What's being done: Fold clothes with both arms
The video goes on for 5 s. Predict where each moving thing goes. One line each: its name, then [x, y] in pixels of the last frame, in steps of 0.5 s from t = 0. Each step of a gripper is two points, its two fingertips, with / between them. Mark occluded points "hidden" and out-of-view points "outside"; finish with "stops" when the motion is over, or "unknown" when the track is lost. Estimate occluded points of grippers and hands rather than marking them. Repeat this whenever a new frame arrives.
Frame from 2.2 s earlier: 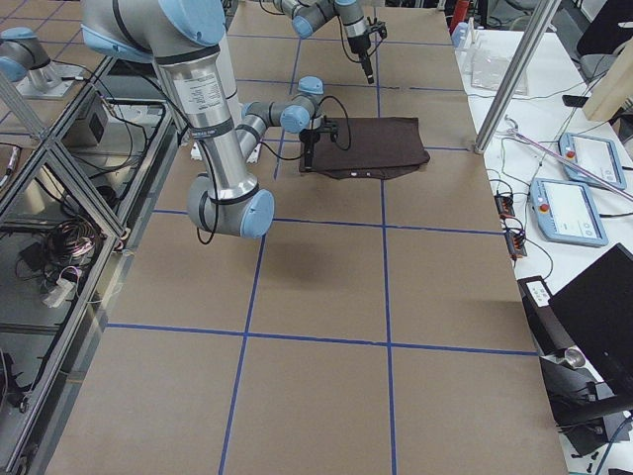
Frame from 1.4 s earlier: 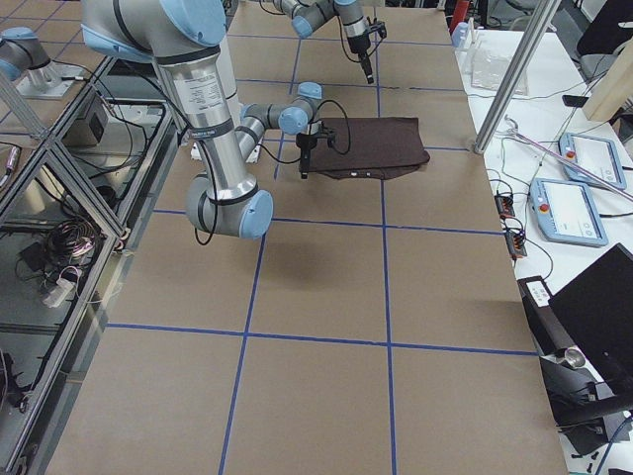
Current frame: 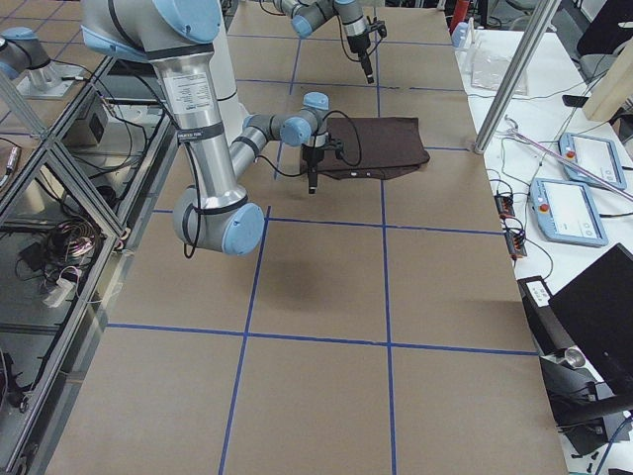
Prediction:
robot's right gripper: [310, 179]/[311, 193] [320, 158]/[322, 172] [316, 158]/[319, 172] [312, 162]/[315, 176] [310, 166]/[313, 179] [311, 168]/[314, 181] [314, 175]/[316, 188] [320, 181]/[322, 195] [328, 183]/[330, 196] [336, 193]/[340, 207] [351, 176]/[356, 191]

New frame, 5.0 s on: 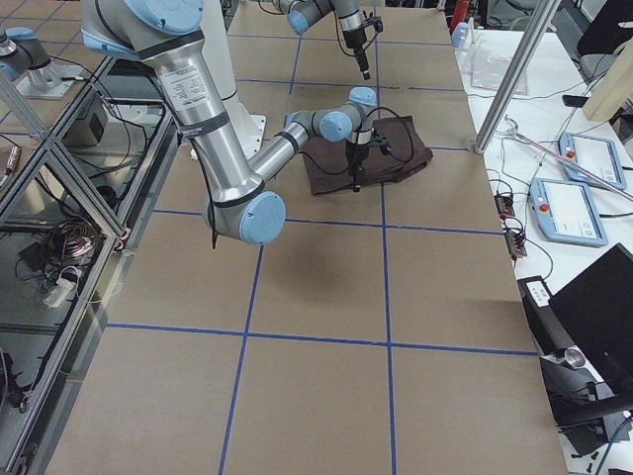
robot's right gripper: [352, 175]/[357, 190] [371, 161]/[376, 176] [378, 166]/[384, 181] [379, 172]/[385, 187] [393, 180]/[399, 195] [410, 172]/[416, 187] [406, 151]/[414, 165] [403, 152]/[412, 164] [409, 159]/[418, 172] [423, 174]/[433, 187] [431, 174]/[441, 187]

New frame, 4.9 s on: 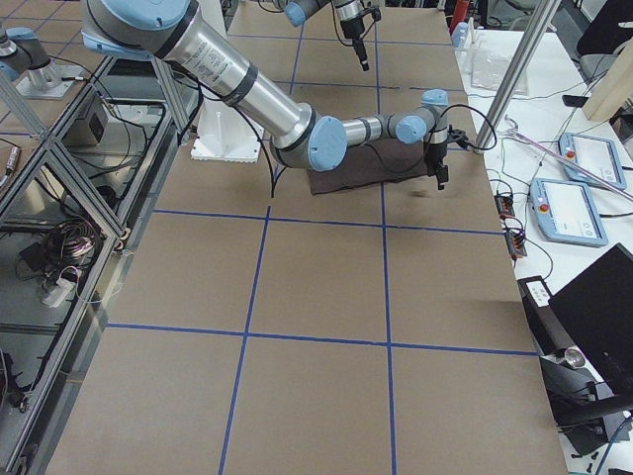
robot's left gripper: [363, 64]/[366, 71] [351, 73]/[355, 80] [315, 104]/[322, 112] [301, 123]/[309, 131] [301, 126]/[308, 135] [299, 127]/[306, 136] [295, 129]/[302, 137] [294, 131]/[301, 138] [296, 135]/[297, 136] [300, 129]/[300, 129] [303, 119]/[303, 119]
robot's right gripper: [430, 177]/[440, 189] [423, 156]/[432, 170] [393, 146]/[400, 164] [384, 143]/[389, 162] [383, 143]/[389, 162] [383, 144]/[389, 163] [384, 144]/[389, 163] [384, 145]/[389, 163] [384, 145]/[390, 164] [382, 149]/[387, 168] [359, 143]/[355, 161]

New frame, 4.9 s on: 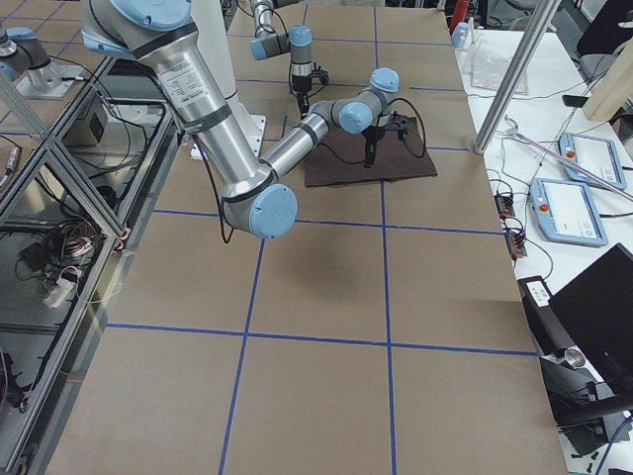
robot's right gripper: [365, 147]/[364, 166] [339, 138]/[328, 153] [320, 146]/[304, 158] [311, 155]/[294, 166] [307, 160]/[290, 170] [305, 161]/[288, 171] [305, 160]/[288, 170] [304, 162]/[289, 171] [304, 162]/[292, 169] [303, 162]/[296, 166] [302, 160]/[302, 160]

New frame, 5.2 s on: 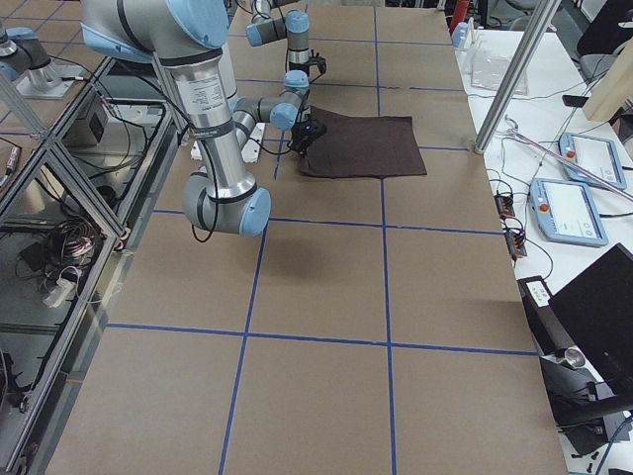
dark brown shirt: [359, 145] [352, 141] [352, 139] [352, 136] [353, 134] [355, 134] stops
robot's left gripper: [300, 109]/[301, 109] [293, 101]/[293, 102] [274, 94]/[274, 94] [292, 89]/[293, 89] [328, 88]/[328, 88] [346, 93]/[346, 93] [380, 94]/[383, 98] [399, 76]/[406, 86] [403, 47]/[407, 58] outside/[397, 7] outside
robot's right gripper: [303, 157]/[303, 158] [298, 146]/[298, 146] [281, 133]/[280, 133] [310, 126]/[309, 127] [355, 123]/[354, 123] [369, 126]/[369, 126] [392, 131]/[386, 136] [420, 136]/[405, 149] [444, 164]/[434, 183] [424, 238]/[427, 266] [368, 300]/[372, 335]

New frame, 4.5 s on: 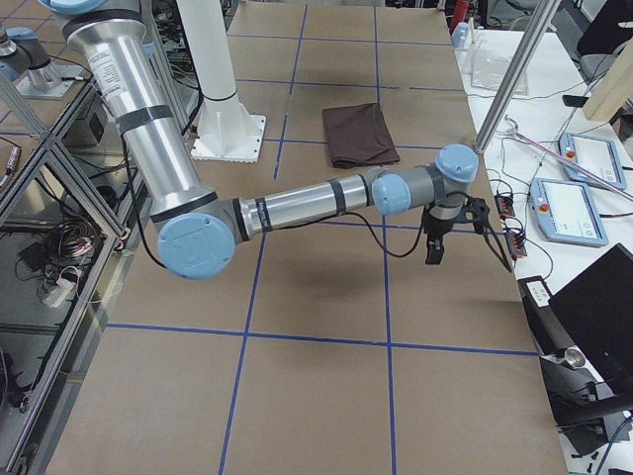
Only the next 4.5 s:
robot's left gripper: outside/[398, 10] outside outside outside stops
robot's right gripper: [429, 231]/[430, 259] [371, 297]/[375, 331] [360, 302]/[364, 336] [356, 300]/[360, 334] [339, 308]/[340, 343] [332, 291]/[330, 327] [333, 288]/[332, 323] [335, 286]/[335, 321] [335, 296]/[335, 331] [335, 299]/[335, 334]

